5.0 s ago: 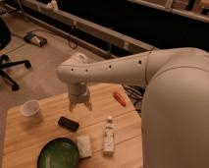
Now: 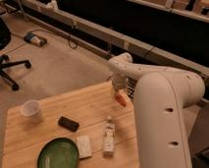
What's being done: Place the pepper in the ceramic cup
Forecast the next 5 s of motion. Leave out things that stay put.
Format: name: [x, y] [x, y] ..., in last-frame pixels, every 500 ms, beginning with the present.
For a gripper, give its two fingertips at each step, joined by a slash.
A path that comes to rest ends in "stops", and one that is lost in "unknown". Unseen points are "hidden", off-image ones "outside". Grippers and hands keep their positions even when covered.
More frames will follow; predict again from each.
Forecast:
red pepper: [120, 99] [120, 99] [120, 97] [121, 94] [122, 91] [124, 88] [126, 89] [128, 93] [134, 93] [120, 84] hidden
robot's right gripper: [113, 100]/[125, 92] [113, 101]/[125, 94] [114, 102]/[125, 96] [116, 100]/[121, 96] [117, 90]/[122, 88] [120, 85]/[124, 83] [125, 90]/[129, 87] [126, 92]/[131, 90] [131, 92]/[135, 89] [115, 85]/[119, 81] [98, 82]/[101, 78]

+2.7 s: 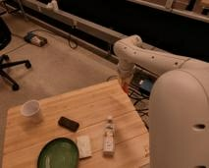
red pepper: [124, 86] [127, 91] [131, 93] [128, 90] [120, 84] hidden hidden hidden hidden hidden hidden
robot's right gripper: [122, 86]/[127, 84] [125, 90]/[129, 87] [131, 94]/[135, 92] [126, 89]/[131, 86] [110, 83]/[113, 80] [88, 82]/[91, 79] [66, 88]/[69, 83] [51, 93]/[53, 88] [44, 97]/[46, 91] [36, 105]/[38, 99] [35, 106]/[37, 101]

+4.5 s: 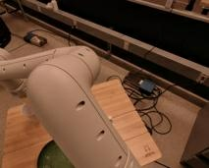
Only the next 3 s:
robot's right gripper: [36, 105]/[38, 99] [35, 106]/[37, 101] [34, 104]/[36, 99] [30, 106]/[32, 100] [27, 114]/[31, 97] [26, 115]/[32, 94] [37, 106]/[40, 92]

